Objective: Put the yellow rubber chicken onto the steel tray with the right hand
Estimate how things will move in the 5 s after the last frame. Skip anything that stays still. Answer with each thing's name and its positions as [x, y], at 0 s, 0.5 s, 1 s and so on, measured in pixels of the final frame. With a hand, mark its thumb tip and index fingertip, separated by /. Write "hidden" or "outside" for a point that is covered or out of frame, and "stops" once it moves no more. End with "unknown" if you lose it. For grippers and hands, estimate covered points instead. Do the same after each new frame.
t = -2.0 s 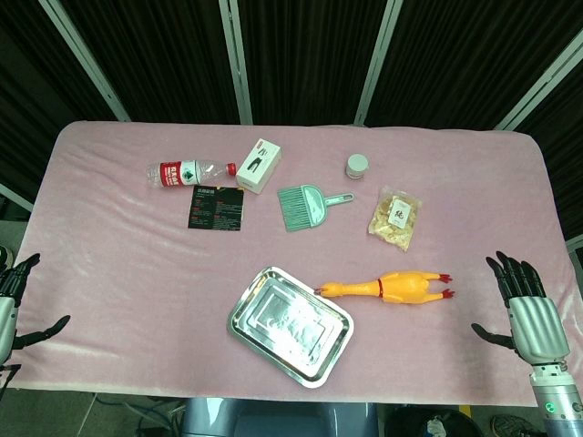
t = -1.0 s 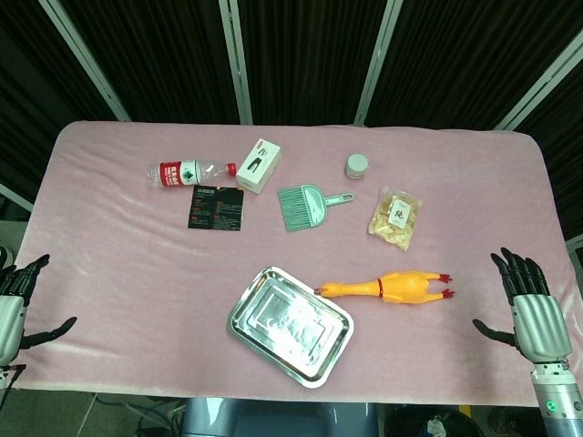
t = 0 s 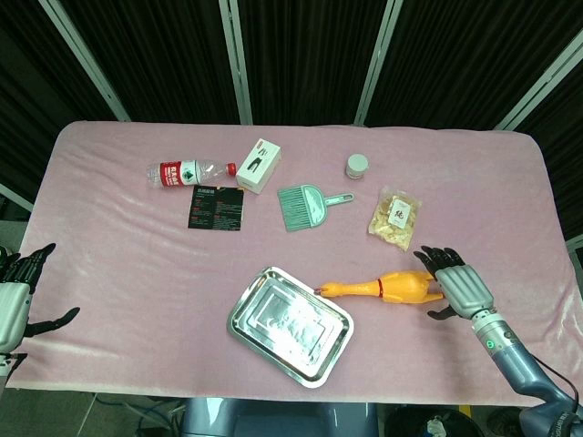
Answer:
yellow rubber chicken: [392, 288] [392, 288] [391, 291] [387, 286] [389, 282] [380, 282] [362, 280] [349, 276] [332, 274] [317, 271] [309, 268]
left robot hand: [78, 309]/[55, 244] [80, 310]/[57, 246] [79, 310]/[56, 247] [78, 310]/[55, 247] [108, 309]/[98, 246] [161, 310]/[166, 249] [193, 310]/[204, 250] [223, 309]/[241, 253] [251, 295]/[276, 246] [282, 291]/[310, 248] [305, 290]/[328, 252]
right robot hand: [429, 313]/[414, 252] [423, 313]/[410, 266] [417, 309]/[408, 274] [410, 301]/[405, 271] [416, 296]/[413, 266] [412, 296]/[409, 264] [398, 293]/[394, 259] [385, 291]/[382, 257] [365, 288]/[365, 255] [351, 286]/[351, 252] [344, 287]/[345, 251]

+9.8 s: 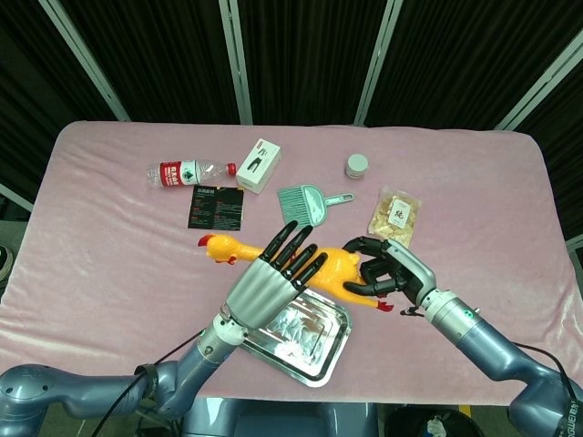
yellow rubber chicken: [304, 266] [304, 269] [308, 268] [317, 260] [319, 265] [316, 288] [307, 323] [298, 322] [290, 320] [283, 318] [283, 318]
left robot hand: [305, 287]/[326, 254] [305, 288]/[325, 255] [302, 286]/[321, 252] [290, 283]/[308, 243] [240, 282]/[246, 232] [171, 276]/[165, 221] [144, 271]/[131, 215] [144, 271]/[132, 216] [140, 269]/[126, 213] [132, 267]/[115, 210] [116, 262]/[97, 207]
right robot hand: [344, 284]/[343, 249] [345, 283]/[343, 248] [350, 276]/[346, 244] [357, 268]/[355, 239] [355, 272]/[354, 245] [346, 291]/[345, 266] [334, 323]/[332, 299] [326, 323]/[325, 299] [326, 330]/[323, 287] [336, 326]/[331, 270] [370, 285]/[366, 246]

